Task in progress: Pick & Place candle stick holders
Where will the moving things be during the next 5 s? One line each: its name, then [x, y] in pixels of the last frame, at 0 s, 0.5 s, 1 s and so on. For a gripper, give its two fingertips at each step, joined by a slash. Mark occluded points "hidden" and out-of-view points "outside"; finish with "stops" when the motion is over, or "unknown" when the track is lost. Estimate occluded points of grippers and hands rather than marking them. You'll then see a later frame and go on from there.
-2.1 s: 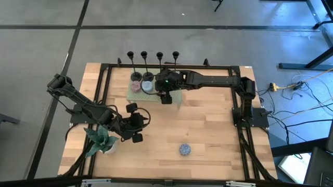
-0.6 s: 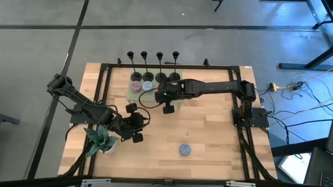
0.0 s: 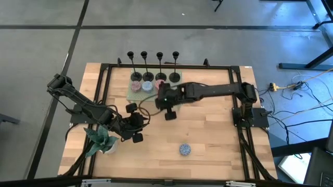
dark blue patterned candle tin: [185, 150] [185, 150] [185, 150] [185, 150] [185, 150] [185, 150] [185, 150] [185, 150] [184, 148] [181, 145] [181, 125]
robot's right gripper: [159, 102]/[159, 102] [177, 117]/[177, 117] [187, 146]/[186, 146] [187, 149]/[185, 144] [188, 155]/[184, 144] [188, 157]/[183, 144] [187, 155]/[183, 143] [187, 156]/[182, 144] [186, 155]/[182, 145] [183, 150]/[179, 140] [183, 130]/[180, 120]

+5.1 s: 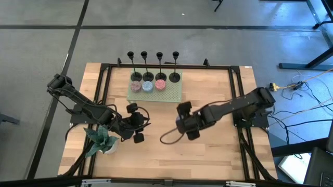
dark blue patterned candle tin: [181, 122] [178, 101] [176, 90] stops
robot's right gripper: [183, 126]/[180, 116] [181, 104]/[179, 94] [175, 93]/[173, 83] stops

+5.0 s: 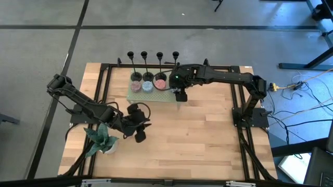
robot's right gripper: [174, 93]/[174, 82] [173, 94]/[174, 84] [172, 96]/[172, 86] [173, 95]/[173, 85] [174, 96]/[173, 87] [173, 96]/[173, 86] [173, 97]/[172, 87] [173, 97]/[173, 84] [173, 95]/[172, 83] [177, 104]/[176, 91] [182, 126]/[177, 112]

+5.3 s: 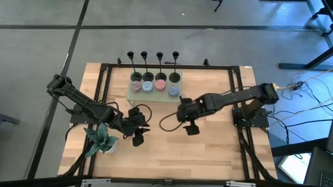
robot's left gripper: [150, 126]/[150, 130] [151, 125]/[151, 129] [152, 117]/[152, 120] [153, 112]/[153, 112] [152, 108]/[152, 108] [152, 107]/[152, 107] [151, 108]/[151, 108] [139, 104]/[139, 104] [135, 107]/[135, 107] [131, 110]/[131, 110] [125, 110]/[125, 110]
robot's right gripper: [183, 127]/[180, 114] [182, 125]/[181, 112] [174, 122]/[175, 108] [171, 114]/[171, 111] [171, 101]/[171, 101] [172, 93]/[172, 93] [171, 97]/[171, 97] [182, 108]/[182, 108] [199, 112]/[199, 112] [205, 111]/[205, 111] [208, 109]/[208, 109]

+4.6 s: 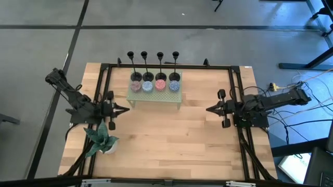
robot's left gripper: [130, 110]/[130, 110] [124, 109]/[124, 109] [125, 112]/[125, 112] [126, 115]/[126, 116] stops

